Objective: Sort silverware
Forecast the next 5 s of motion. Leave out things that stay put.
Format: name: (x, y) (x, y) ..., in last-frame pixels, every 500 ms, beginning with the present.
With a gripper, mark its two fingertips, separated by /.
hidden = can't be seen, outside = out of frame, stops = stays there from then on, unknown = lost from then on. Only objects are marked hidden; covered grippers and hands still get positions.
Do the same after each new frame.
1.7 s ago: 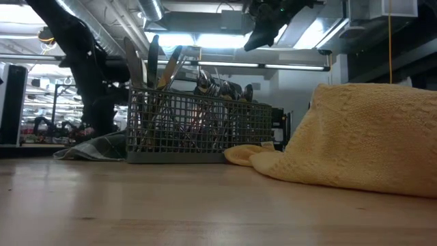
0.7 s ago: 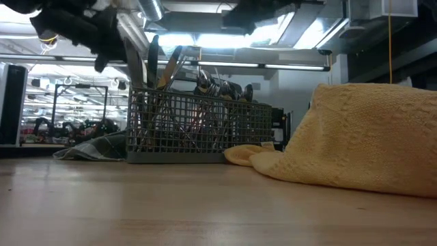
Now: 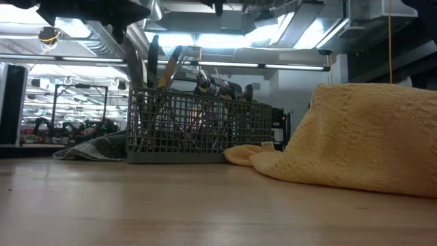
silver fork: (150, 14) (151, 6) (152, 3) (154, 5) (160, 10) (161, 8) (190, 15) (192, 47) (193, 80) (187, 106) (185, 111)
robot's left gripper: (151, 14)/(151, 14) (151, 6)/(151, 5) (150, 1)/(150, 1) (152, 5)/(152, 4) (157, 15)/(157, 15) (157, 16)/(157, 16) (159, 19)/(156, 11) (161, 26)/(159, 19) (161, 28)/(160, 21) (161, 28)/(160, 21) (152, 13)/(151, 5)
robot's right gripper: outside outside outside outside outside outside outside (183, 47)/(183, 48) (177, 61)/(177, 61) (173, 56)/(173, 56) (171, 55)/(173, 58)

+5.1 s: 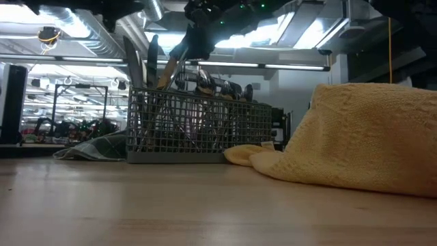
robot's left gripper: (146, 7)/outside (124, 14)/(122, 6) (114, 5)/outside (113, 16)/(110, 8) (107, 33)/(104, 25) (107, 32)/(105, 24) (107, 32)/(105, 24) (106, 35)/(103, 27) (105, 38)/(102, 33) (87, 17)/(84, 11) (104, 44)/(103, 38)
robot's right gripper: (171, 54)/(172, 58) (180, 26)/(183, 32) outside outside outside outside outside/(331, 11) (326, 22)/(323, 32) (325, 27)/(323, 35) stops

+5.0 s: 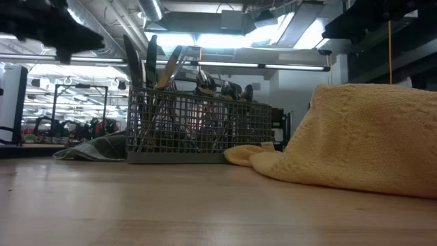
robot's left gripper: (104, 44)/(103, 38) (122, 78)/(122, 72) (122, 80)/(122, 75) (122, 80)/(122, 77) (123, 90)/(123, 88) (123, 101)/(123, 99) (124, 96)/(122, 92) stops
robot's right gripper: (325, 28)/(322, 35) (325, 23)/(322, 31) outside/(330, 9) (321, 2)/(319, 12) (318, 25)/(315, 36) (321, 56)/(319, 65) (325, 57)/(320, 66) (326, 86)/(322, 90) (328, 93)/(323, 97) (329, 95)/(324, 99) (343, 85)/(335, 89)

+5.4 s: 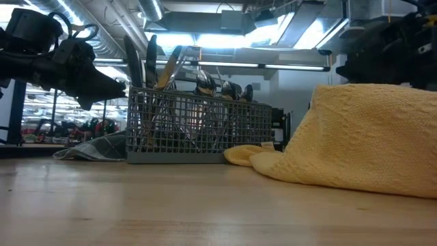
robot's left gripper: (124, 96)/(123, 91) (124, 96)/(123, 91) (124, 96)/(123, 91) (122, 68)/(119, 61) (120, 66)/(116, 59) stops
robot's right gripper: (346, 68)/(337, 74) (352, 45)/(343, 52) (352, 49)/(343, 56) stops

